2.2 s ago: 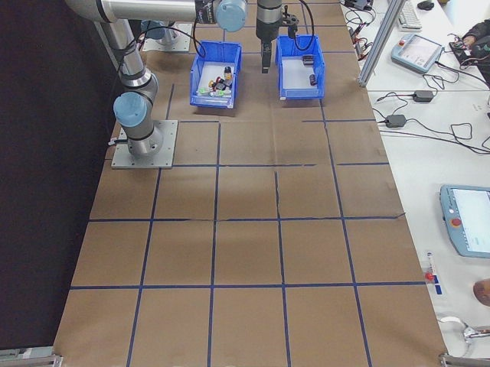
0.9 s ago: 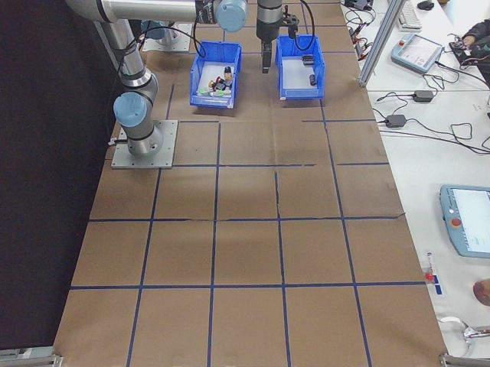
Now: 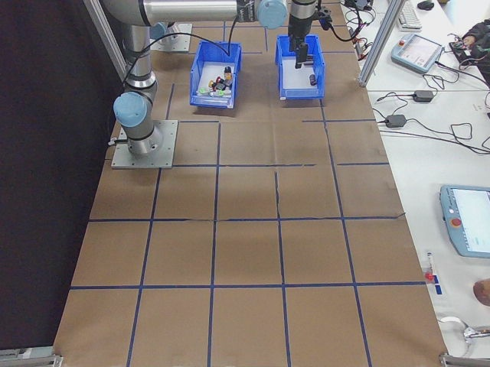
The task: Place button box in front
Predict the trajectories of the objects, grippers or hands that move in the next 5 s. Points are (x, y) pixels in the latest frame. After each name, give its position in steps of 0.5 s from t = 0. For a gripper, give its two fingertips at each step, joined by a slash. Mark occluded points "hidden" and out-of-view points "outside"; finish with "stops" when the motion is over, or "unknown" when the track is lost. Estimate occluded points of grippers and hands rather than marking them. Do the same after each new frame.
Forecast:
blue bin with colorful buttons: (215, 74) (215, 74) (215, 74) (215, 74) (215, 74) (216, 74) (217, 74) (219, 74) (227, 55) (235, 36) (246, 20)
blue bin with two black parts: (300, 67) (300, 67) (300, 67) (300, 67) (300, 67) (300, 67) (301, 67) (301, 68) (311, 78) (321, 89) (327, 99)
right gripper: (299, 68)/(295, 57) (312, 57)/(295, 48) (309, 46)/(287, 40) (295, 37)/(273, 36) (293, 49)/(271, 49) (290, 56)/(272, 56) (286, 56)/(275, 56) (283, 56)/(279, 56) (291, 65)/(287, 65) (300, 74)/(295, 74) (304, 83)/(300, 83)
left gripper: outside outside outside (211, 38)/(191, 38) (210, 49)/(189, 49) (208, 57)/(190, 57) (205, 58)/(194, 58) (202, 60)/(198, 60) outside outside outside

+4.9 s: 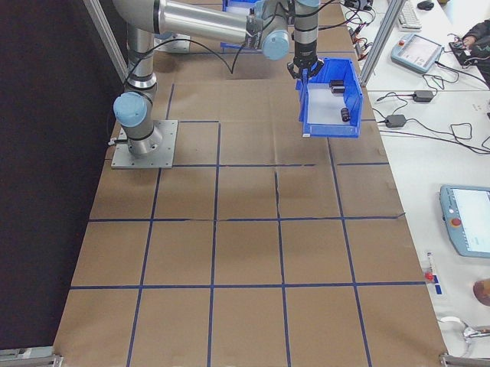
blue bin with colorful buttons: (243, 19) (271, 26) (299, 33) (309, 48) (311, 67) (309, 69) stops
blue bin with two black parts: (330, 98) (309, 107) (288, 117) (278, 121) (274, 123) (270, 123) (264, 121) (250, 113) (241, 106) (239, 99) (241, 93)
right gripper: (307, 82)/(302, 82) (285, 92)/(280, 92) (263, 102)/(258, 102) (253, 105)/(249, 105) (250, 106)/(245, 106) (246, 105)/(242, 105) (241, 104)/(236, 104) (227, 97)/(222, 97) (219, 90)/(214, 90) (219, 84)/(214, 84) (222, 78)/(218, 78)
left gripper: outside outside (291, 18)/(286, 18) (296, 28)/(291, 28) (303, 43)/(298, 43) (304, 29)/(291, 28) (305, 16)/(285, 15) outside outside outside outside

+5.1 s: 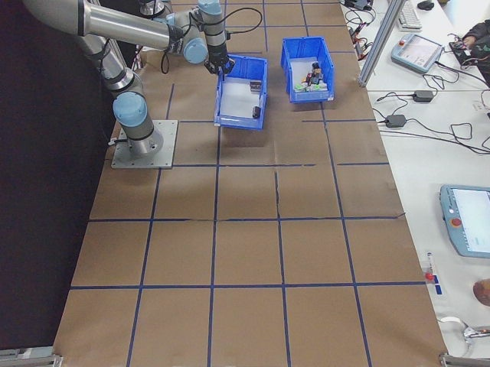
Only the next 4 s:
blue bin with two black parts: (241, 92) (239, 87) (237, 82) stops
right gripper: (223, 77)/(218, 77) (220, 73)/(216, 73) (218, 69)/(213, 69) (221, 66)/(212, 66) (227, 62)/(213, 62) (233, 59)/(213, 59) (246, 62)/(230, 59) (262, 66)/(253, 60) (278, 71)/(276, 62)

